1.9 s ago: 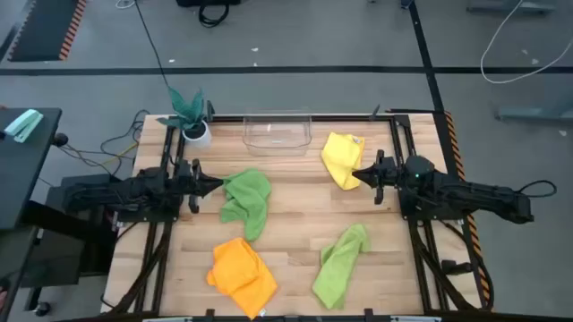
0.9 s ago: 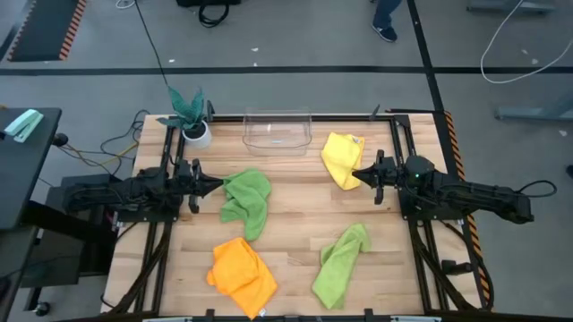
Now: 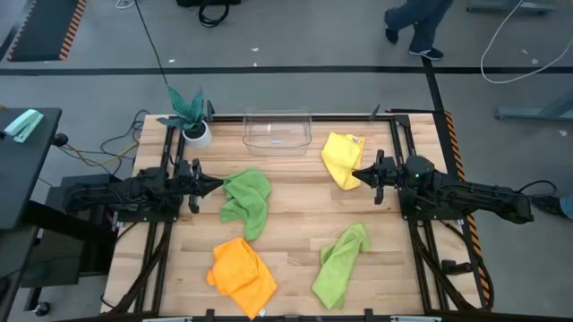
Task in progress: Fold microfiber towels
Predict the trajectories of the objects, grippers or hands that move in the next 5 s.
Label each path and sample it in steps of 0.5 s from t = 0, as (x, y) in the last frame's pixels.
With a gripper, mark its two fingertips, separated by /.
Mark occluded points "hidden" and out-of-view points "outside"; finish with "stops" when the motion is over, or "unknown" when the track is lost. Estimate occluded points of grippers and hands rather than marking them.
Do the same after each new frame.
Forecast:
robot's left gripper: (224, 182)/(224, 183) (224, 181)/(224, 183) (224, 181)/(224, 182) (223, 171)/(223, 172) (219, 162)/(219, 162) (222, 158)/(222, 159) (250, 152)/(252, 154) (269, 158)/(271, 161) stops
robot's right gripper: (352, 174)/(352, 173) (352, 174)/(352, 173) (352, 174)/(352, 173) (352, 171)/(352, 170) (359, 155)/(358, 155) (368, 146)/(368, 145) (361, 144)/(364, 142) (360, 150)/(365, 148) (357, 152)/(362, 151) (355, 149)/(359, 148) (354, 148)/(359, 148)

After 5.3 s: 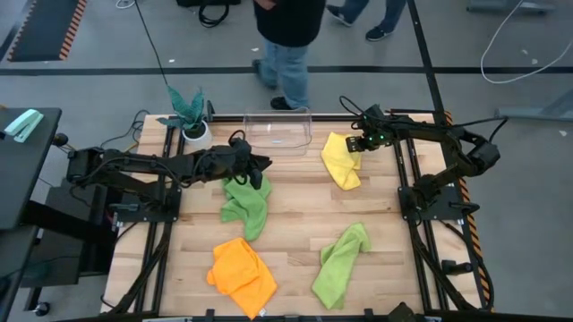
yellow microfiber towel: (342, 158) (342, 158) (342, 158) (340, 159) (336, 161) (332, 164) (333, 165) (341, 171) (349, 187) (351, 200) (354, 199)
robot's left gripper: (270, 159)/(272, 162) (269, 160)/(271, 164) (268, 163)/(271, 167) (268, 164)/(271, 167) (268, 164)/(270, 167) (268, 164)/(270, 167) (267, 155)/(269, 158) (276, 140)/(278, 143) (307, 154)/(308, 158) (323, 166)/(324, 170) (330, 175)/(331, 178)
robot's right gripper: (355, 148)/(359, 147) (355, 148)/(360, 148) (355, 149)/(360, 149) (355, 152)/(359, 152) (348, 154)/(348, 154) (341, 156)/(341, 156) (350, 151)/(350, 151) (350, 162)/(350, 162) (367, 195)/(367, 195) (381, 216)/(381, 216) (376, 194)/(376, 194)

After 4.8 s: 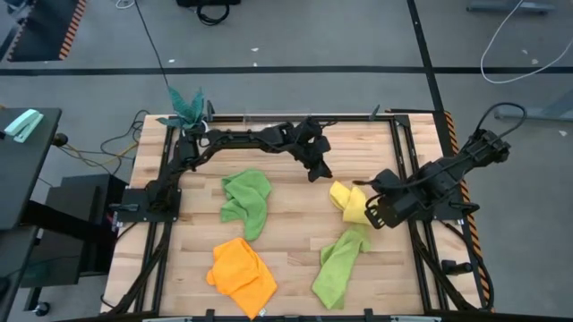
yellow microfiber towel: (352, 201) (358, 196) (356, 171) (342, 202) (343, 206) (346, 173) (361, 147) (362, 141) (352, 143) (347, 143) (339, 157)
robot's left gripper: (330, 173)/(331, 176) (332, 175)/(332, 178) (333, 150)/(335, 155) (327, 138)/(329, 142) (329, 162)/(330, 166) (323, 170)/(325, 175) (314, 166)/(316, 171) (324, 169)/(326, 174) (342, 170)/(344, 176) (333, 143)/(336, 146) (333, 142)/(336, 145)
robot's right gripper: (379, 207)/(379, 207) (373, 173)/(373, 173) (377, 146)/(377, 146) (371, 186)/(371, 186) (368, 179)/(368, 179) (372, 136)/(372, 136) (379, 116)/(379, 116) (380, 106)/(380, 106) (363, 111)/(363, 111) (358, 130)/(358, 130) (353, 149)/(353, 149)

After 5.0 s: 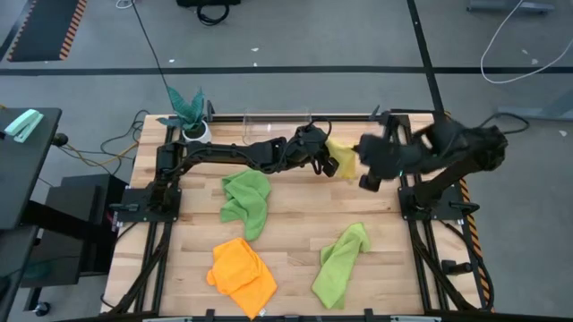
yellow microfiber towel: (339, 157) (329, 157) (327, 173) (319, 172) (322, 177) (335, 194) (347, 210) (352, 202) (353, 206) (348, 209) (346, 209)
robot's left gripper: (333, 142)/(336, 145) (325, 137)/(327, 140) (313, 158)/(315, 161) (314, 179)/(316, 181) (309, 173)/(311, 174) (302, 142)/(304, 143) (312, 141)/(313, 142) (326, 170)/(326, 172) (327, 186)/(328, 190) (333, 190)/(333, 195) (332, 194)/(332, 198)
robot's right gripper: (353, 149)/(353, 149) (338, 157)/(338, 157) (333, 144)/(333, 144) (325, 142)/(325, 142) (346, 135)/(346, 135) (356, 153)/(356, 153) (367, 175)/(367, 175) (377, 177)/(377, 177) (375, 178)/(375, 178) (372, 183)/(372, 183) (369, 183)/(369, 183)

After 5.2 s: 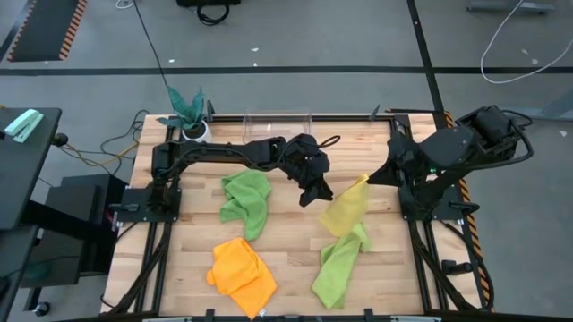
yellow microfiber towel: (346, 209) (345, 209) (344, 208) (344, 209) (347, 210) (353, 211) (352, 217) stops
robot's left gripper: (332, 195)/(332, 199) (332, 192)/(332, 196) (334, 195)/(334, 200) (340, 192)/(340, 194) (340, 178)/(340, 178) (338, 184)/(338, 185) (338, 185)/(338, 187) (338, 185)/(338, 186) (336, 191)/(336, 191) (334, 197)/(331, 201) (333, 210)/(328, 217)
robot's right gripper: (368, 182)/(368, 182) (367, 182)/(367, 182) (366, 182)/(366, 182) (366, 182)/(366, 182) (372, 187)/(372, 187) (373, 181)/(373, 181) (377, 183)/(377, 183) (376, 198)/(376, 198) stops

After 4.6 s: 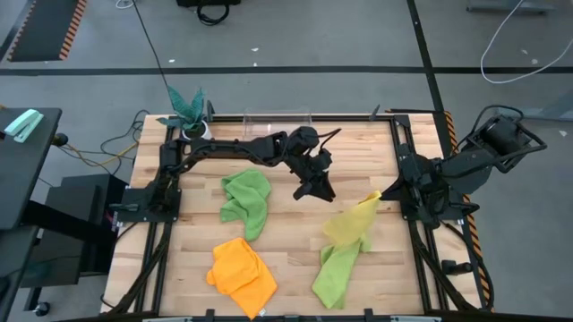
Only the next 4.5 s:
yellow microfiber towel: (353, 223) (354, 220) (354, 221) (352, 223) (352, 220) (351, 221) (348, 218) (341, 205) (333, 187) (325, 168)
robot's left gripper: (334, 198)/(332, 202) (334, 212)/(329, 219) (340, 199)/(337, 207) (339, 204)/(336, 211) (340, 204)/(337, 212) (342, 210)/(338, 218) (340, 204)/(340, 204) (333, 190)/(333, 190) (314, 164)/(314, 164) (293, 145)/(293, 145)
robot's right gripper: (381, 199)/(381, 199) (380, 199)/(380, 199) (379, 199)/(379, 199) (379, 198)/(379, 198) (377, 196)/(377, 196) (375, 195)/(375, 195) (375, 195)/(375, 195) (373, 184)/(373, 184) (369, 178)/(369, 178) (363, 167)/(363, 167)

